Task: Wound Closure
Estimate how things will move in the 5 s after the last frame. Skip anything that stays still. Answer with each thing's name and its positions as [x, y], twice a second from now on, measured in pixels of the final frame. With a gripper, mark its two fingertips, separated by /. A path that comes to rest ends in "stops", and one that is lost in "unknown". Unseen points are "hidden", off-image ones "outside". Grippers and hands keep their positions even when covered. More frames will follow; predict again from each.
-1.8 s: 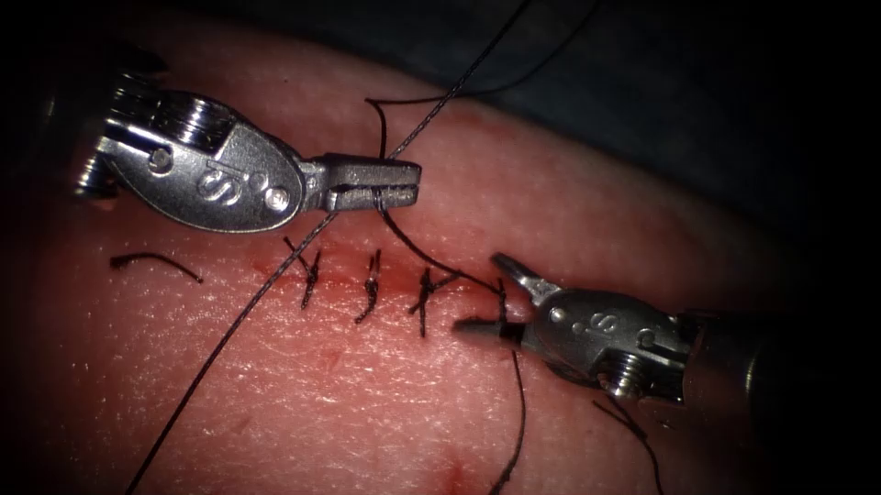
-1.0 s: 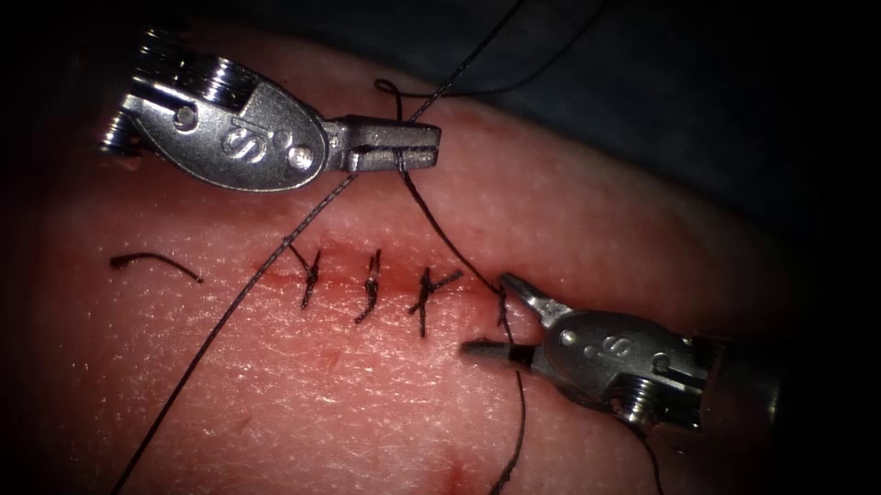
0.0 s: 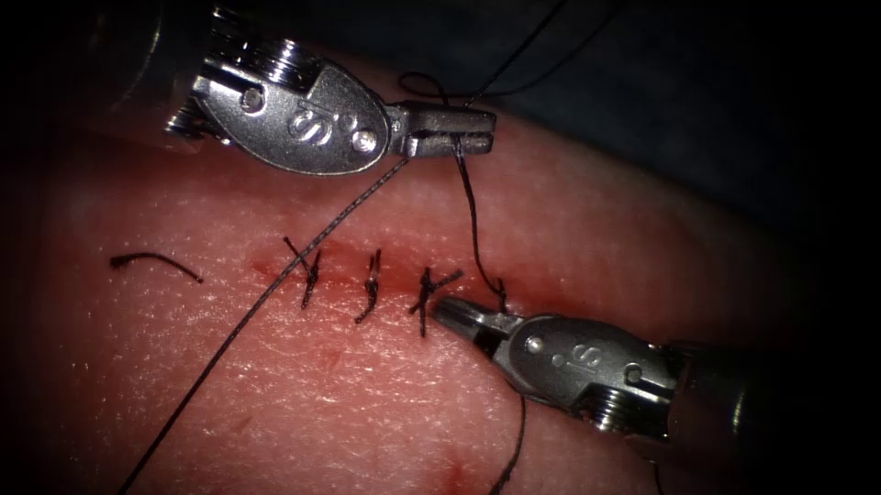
black suture thread: [454, 213] [435, 227] [434, 227] [434, 224] [434, 221] [440, 227] [450, 238] [459, 246] [466, 247] [469, 249] [472, 256]
left gripper: [496, 122]/[493, 143] [465, 177]/[463, 201] [455, 238]/[456, 259] [451, 247]/[452, 266] [450, 242]/[450, 261] [459, 246]/[459, 263] [477, 255]/[477, 271] [492, 264]/[493, 280] [501, 268]/[502, 285] [505, 268]/[506, 285] [509, 289]/[509, 308]
right gripper: [439, 301]/[432, 312] [407, 274]/[402, 285] [427, 231]/[419, 242] [445, 218]/[438, 229] [462, 211]/[456, 222] [471, 229]/[467, 241] [472, 263]/[471, 277] [476, 305]/[479, 320] [477, 335]/[500, 372] [468, 350]/[524, 416] [462, 408]/[531, 463]

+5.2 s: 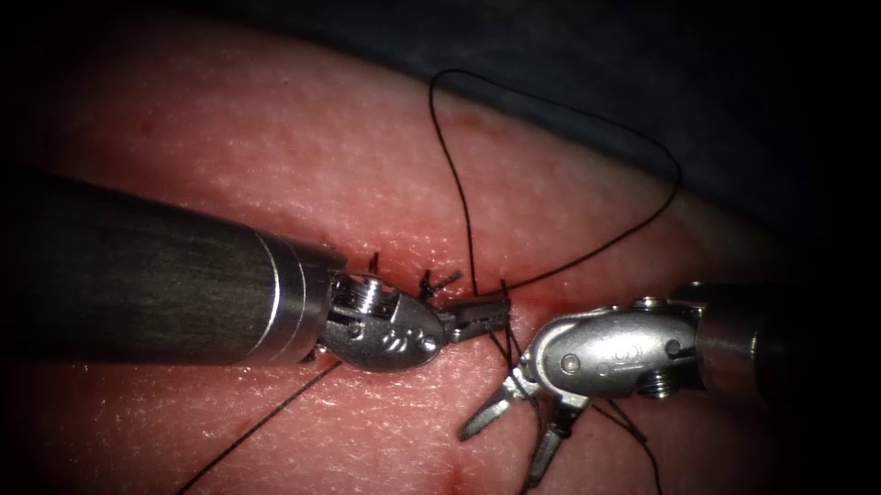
black suture thread: [472, 261] [475, 268] [471, 269] [458, 269] [449, 280] [440, 286] [433, 287] [419, 296] [414, 297] stops
left gripper: [509, 302]/[509, 322] [513, 313]/[514, 334] [508, 319]/[509, 337] [487, 306]/[487, 325] [465, 318]/[464, 337] [449, 334]/[448, 355] [432, 361]/[431, 381] [412, 418]/[412, 439] outside outside outside
right gripper: [461, 436]/[531, 484] [469, 455]/[531, 493] [478, 481]/[499, 493] [502, 460]/[514, 468] [504, 380]/[514, 392] [507, 321]/[518, 334] [515, 253]/[524, 267] [492, 235]/[501, 247] [489, 211]/[498, 222] [484, 201]/[491, 212] [481, 199]/[487, 210]

